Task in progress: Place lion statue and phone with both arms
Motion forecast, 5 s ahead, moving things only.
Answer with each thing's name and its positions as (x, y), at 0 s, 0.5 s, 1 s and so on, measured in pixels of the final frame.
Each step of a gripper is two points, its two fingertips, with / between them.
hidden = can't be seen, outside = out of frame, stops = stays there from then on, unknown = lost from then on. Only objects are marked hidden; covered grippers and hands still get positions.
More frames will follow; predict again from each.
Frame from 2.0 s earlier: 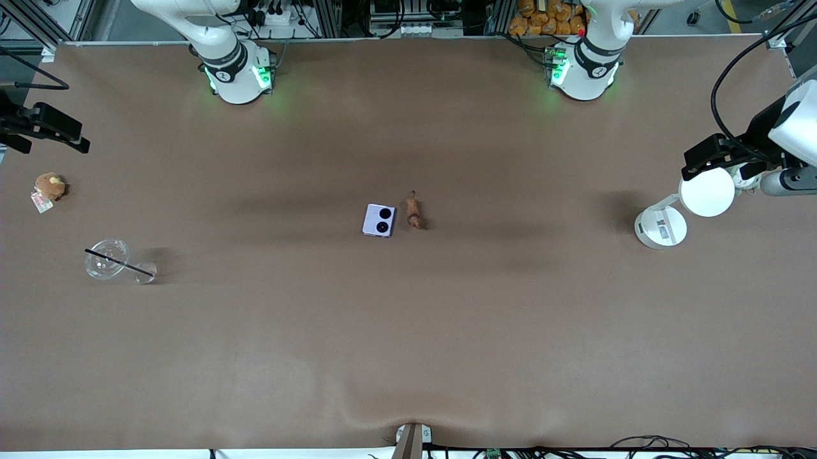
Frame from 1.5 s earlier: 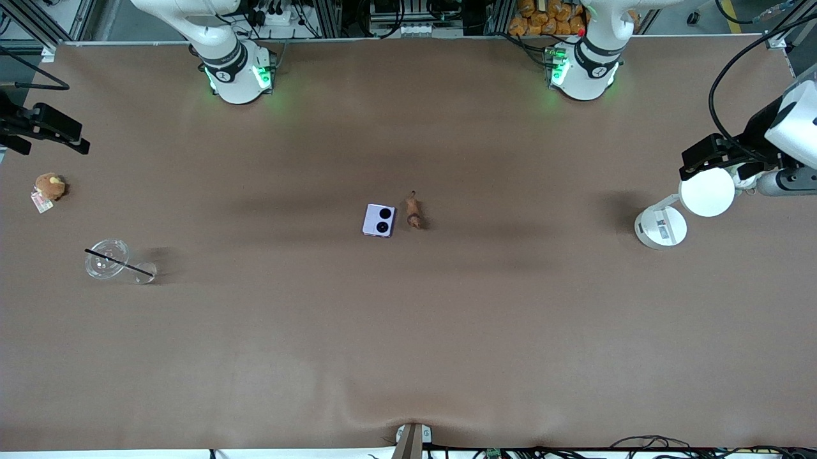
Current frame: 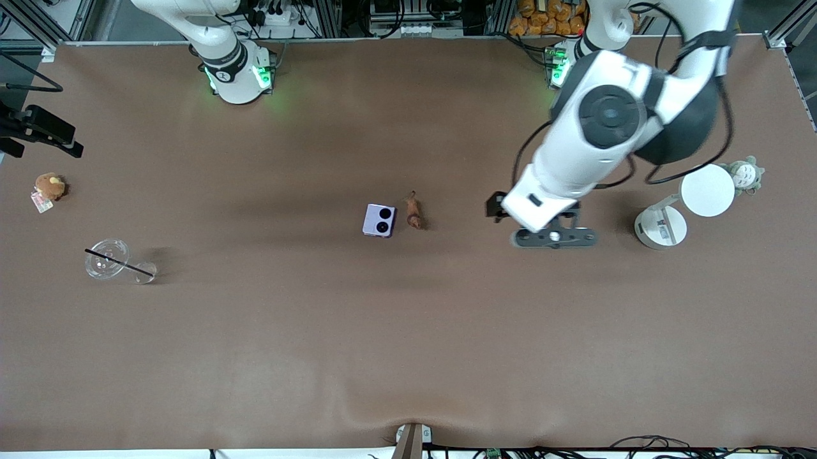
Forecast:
robot's left gripper: (499, 220)/(544, 220) (431, 223)/(472, 222) (403, 230)/(440, 229) (396, 219)/(430, 216) (400, 213)/(427, 209) (402, 212)/(427, 209) (405, 210)/(423, 208) (407, 214)/(419, 213) (431, 227)/(443, 225) (496, 226)/(509, 223) (551, 234)/(563, 233)
robot's right gripper: (25, 153)/(80, 153) (24, 154)/(79, 153) (24, 154)/(79, 153) (24, 154)/(79, 153) (24, 154)/(79, 153) (24, 154)/(79, 154) (26, 155)/(81, 155) (27, 156)/(81, 156) (27, 162)/(81, 161) (90, 213)/(137, 209) (176, 257)/(216, 250)

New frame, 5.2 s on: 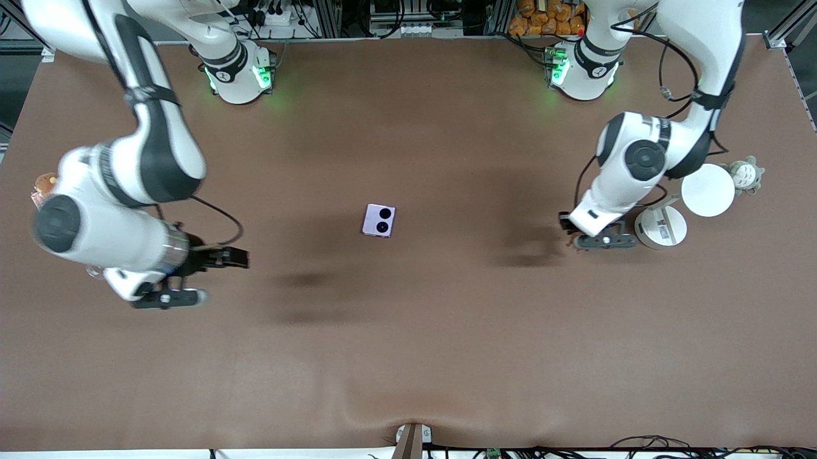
lavender flip phone: (379, 221) (379, 221) (379, 221) (379, 221) (379, 221) (367, 224) (335, 234) (304, 244) (208, 272) (181, 287) (187, 285)
robot's left gripper: (570, 233)/(582, 233) (598, 229)/(610, 230) (605, 228)/(617, 229) (602, 230)/(617, 231) (599, 235)/(634, 239) (618, 231)/(659, 237) (664, 216)/(715, 221) (671, 213)/(723, 218) (690, 209)/(744, 213) (704, 197)/(762, 200) (714, 165)/(772, 166)
robot's right gripper: (206, 267)/(245, 263) (286, 244)/(324, 245) (339, 231)/(373, 237) (358, 224)/(390, 230) (361, 224)/(392, 230) (363, 222)/(394, 228) (362, 226)/(389, 232) (291, 244)/(322, 250) (186, 277)/(219, 279) (162, 294)/(192, 296) (172, 289)/(200, 291)

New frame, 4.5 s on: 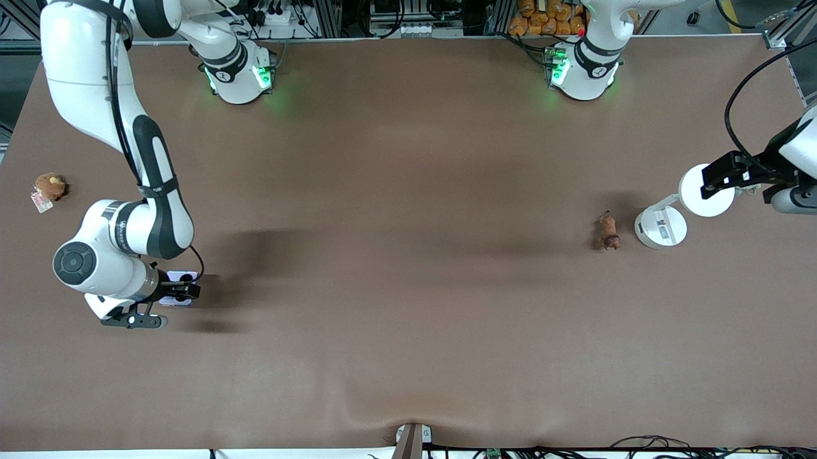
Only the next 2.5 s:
lavender flip phone: (180, 288) (188, 284) (191, 281) stops
robot's left gripper: (705, 196)/(763, 199) (715, 161)/(773, 162) (718, 150)/(776, 151) (715, 152)/(773, 153) stops
robot's right gripper: (163, 294)/(193, 295) (173, 289)/(201, 291) (180, 280)/(209, 283) (149, 286)/(183, 289) (108, 239)/(146, 238) (68, 170)/(114, 168)

